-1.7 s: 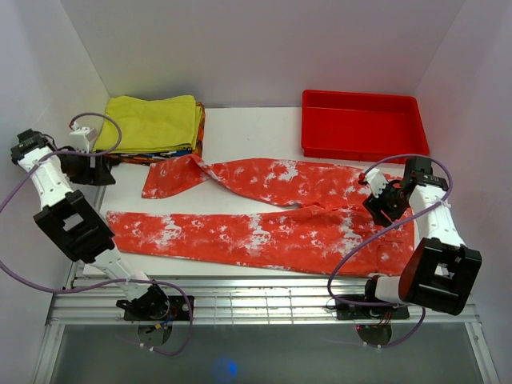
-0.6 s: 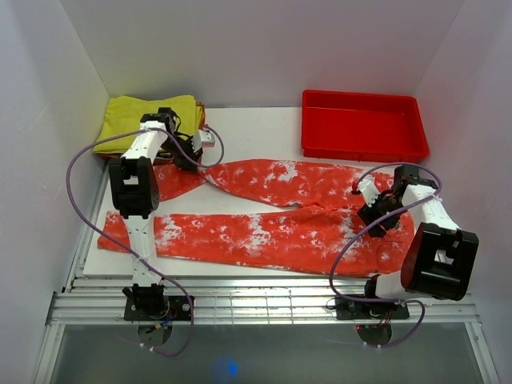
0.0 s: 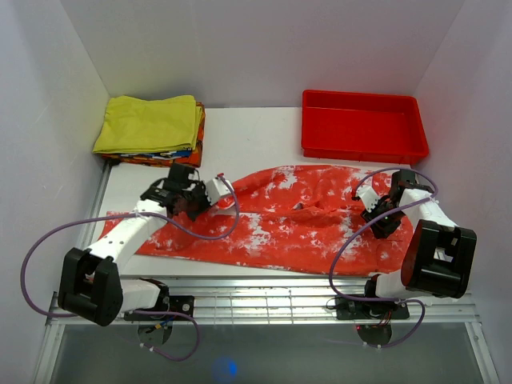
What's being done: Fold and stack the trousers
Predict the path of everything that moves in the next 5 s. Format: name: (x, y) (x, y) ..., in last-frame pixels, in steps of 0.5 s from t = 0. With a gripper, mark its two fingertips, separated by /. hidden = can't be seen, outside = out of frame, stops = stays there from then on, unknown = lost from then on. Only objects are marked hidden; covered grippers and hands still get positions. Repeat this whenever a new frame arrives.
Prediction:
red tie-dye trousers: (288, 224) (277, 220) (267, 217) (264, 216) (262, 216) (262, 216) (262, 216) (262, 216) (267, 218) (285, 223) (286, 224)
robot's left gripper: (206, 209)/(206, 209) (197, 203)/(197, 203) (169, 144)/(169, 144) (203, 196)/(216, 204) (200, 198)/(213, 218) (154, 183)/(164, 198) (159, 178)/(166, 198) (174, 193)/(176, 198) (120, 166)/(120, 166) (117, 209)/(130, 219) (137, 183)/(147, 187)
robot's right gripper: (376, 237)/(380, 232) (377, 232)/(381, 227) (377, 231)/(381, 227) (376, 228)/(380, 223) (376, 224)/(380, 220) (376, 226)/(380, 222) (373, 218)/(379, 212) (356, 217)/(365, 208) (363, 217)/(372, 211) (393, 229)/(402, 224) (387, 214)/(393, 210)

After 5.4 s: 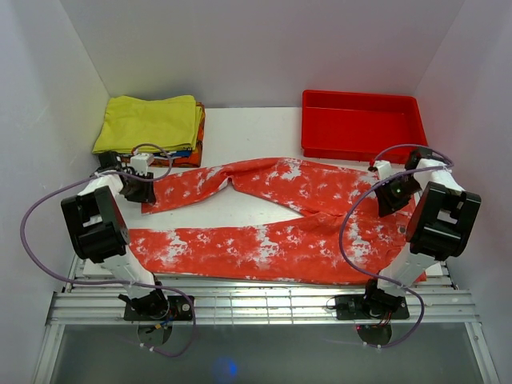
red tie-dye trousers: (286, 225) (285, 232) (284, 236) (284, 236) (284, 236) (284, 236) (284, 237) (283, 231) (282, 226) (278, 250) (278, 248)
robot's left gripper: (147, 199)/(155, 200) (120, 204)/(126, 205) (108, 185)/(126, 191) (112, 170)/(127, 175) (117, 179)/(134, 184) (113, 160)/(125, 173) (137, 172)/(143, 185) (139, 184)/(139, 184) (124, 174)/(124, 174) (147, 252)/(147, 252) (138, 251)/(138, 251)
robot's right gripper: (380, 216)/(384, 213) (384, 224)/(387, 222) (382, 208)/(395, 194) (382, 185)/(390, 175) (377, 192)/(382, 181) (381, 192)/(381, 191) (380, 192)/(381, 190) (382, 182)/(382, 180) (403, 167)/(403, 166) (412, 235)/(412, 234) (394, 247)/(394, 246)

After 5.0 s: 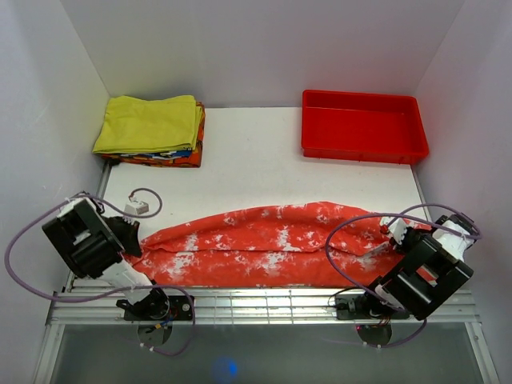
red tie-dye trousers: (278, 250) (270, 222) (269, 218) (270, 234) (271, 234) (272, 235) (272, 235) (272, 235) (272, 235) (273, 234) (272, 231)
robot's left gripper: (140, 254)/(140, 254) (124, 201)/(124, 201) (110, 173)/(110, 173) (112, 240)/(112, 240) (82, 211)/(100, 228) (80, 216)/(100, 227) (89, 234)/(109, 243) (82, 221)/(104, 234) (83, 229)/(99, 246) (97, 246)/(107, 262) (94, 243)/(94, 243)
robot's right gripper: (397, 250)/(397, 249) (389, 208)/(390, 206) (399, 196)/(400, 195) (383, 264)/(385, 261) (408, 248)/(418, 225) (413, 240)/(425, 219) (413, 252)/(429, 245) (397, 267)/(414, 270) (398, 268)/(399, 268) (401, 264)/(402, 264) (408, 248)/(409, 249)

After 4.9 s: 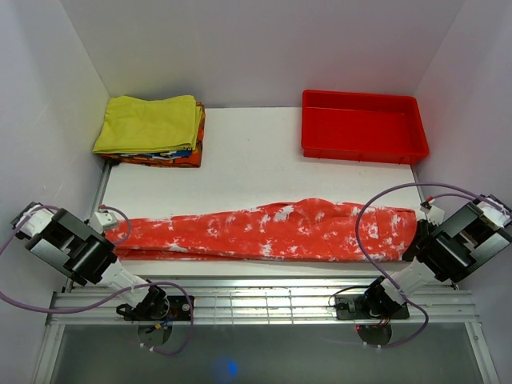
red tie-dye trousers: (274, 234) (269, 222) (269, 215) (276, 227) (269, 224) (269, 223) (268, 223) (268, 228) (271, 230) (272, 231) (274, 226)
robot's left gripper: (102, 254)/(102, 254) (86, 197)/(86, 197) (89, 172)/(89, 172) (116, 248)/(116, 248) (93, 211)/(93, 211) (107, 226)/(107, 226) (122, 250)/(122, 250) (100, 256)/(100, 256) (113, 278)/(113, 278) (118, 279)/(118, 279) (116, 259)/(116, 259)
robot's right gripper: (404, 258)/(405, 259) (411, 212)/(412, 212) (408, 187)/(409, 188) (413, 227)/(414, 227) (404, 193)/(405, 193) (395, 198)/(396, 198) (396, 224)/(397, 224) (401, 231)/(401, 231) (403, 234)/(404, 233) stops

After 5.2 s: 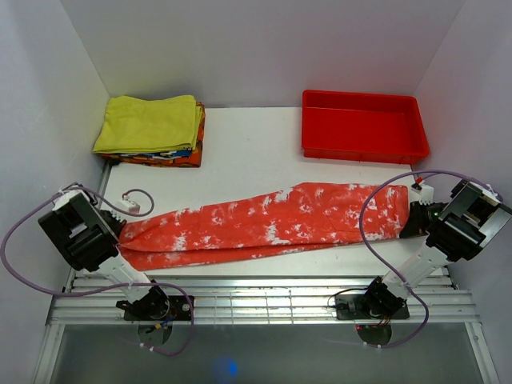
red tie-dye trousers: (275, 224) (272, 214) (272, 217) stops
robot's left gripper: (115, 250)/(115, 250) (107, 218)/(107, 218) (75, 209)/(94, 227) (174, 172)/(187, 194) (239, 197)/(247, 221) (274, 216)/(277, 241) stops
robot's right gripper: (402, 237)/(403, 236) (397, 237)/(398, 237) (398, 237)/(417, 236) (399, 223)/(413, 223) (391, 223)/(406, 224) (388, 226)/(388, 226) (377, 221)/(377, 221) (376, 222)/(388, 224) (383, 230)/(403, 233) (379, 233)/(388, 237) (389, 220)/(390, 221)

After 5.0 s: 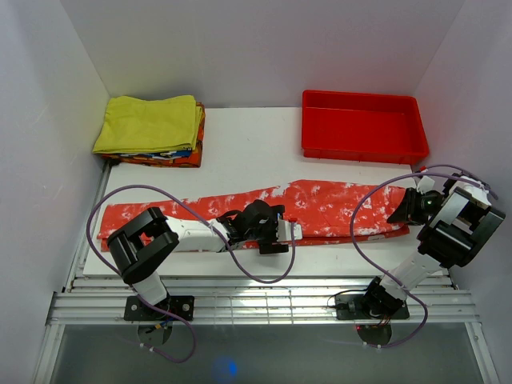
red tie-dye trousers: (270, 218) (270, 217) (270, 217) (270, 218) (270, 220) (269, 225) (272, 222) (287, 208) stops
robot's left gripper: (277, 218)/(279, 244) (276, 219)/(278, 245) (271, 232)/(271, 259) (273, 201)/(282, 213) (253, 226)/(262, 239) (172, 208)/(186, 217) (170, 223)/(182, 225) (160, 178)/(177, 178) (119, 184)/(133, 181) (120, 193)/(128, 201) (129, 195)/(133, 209)
robot's right gripper: (388, 221)/(391, 222) (390, 218)/(391, 218) (396, 217)/(415, 216) (365, 190)/(371, 187) (358, 229)/(362, 227) (336, 208)/(340, 202) (338, 215)/(342, 211) (356, 212)/(364, 205) (298, 217)/(300, 209) (280, 226)/(281, 220) (280, 227)/(281, 223)

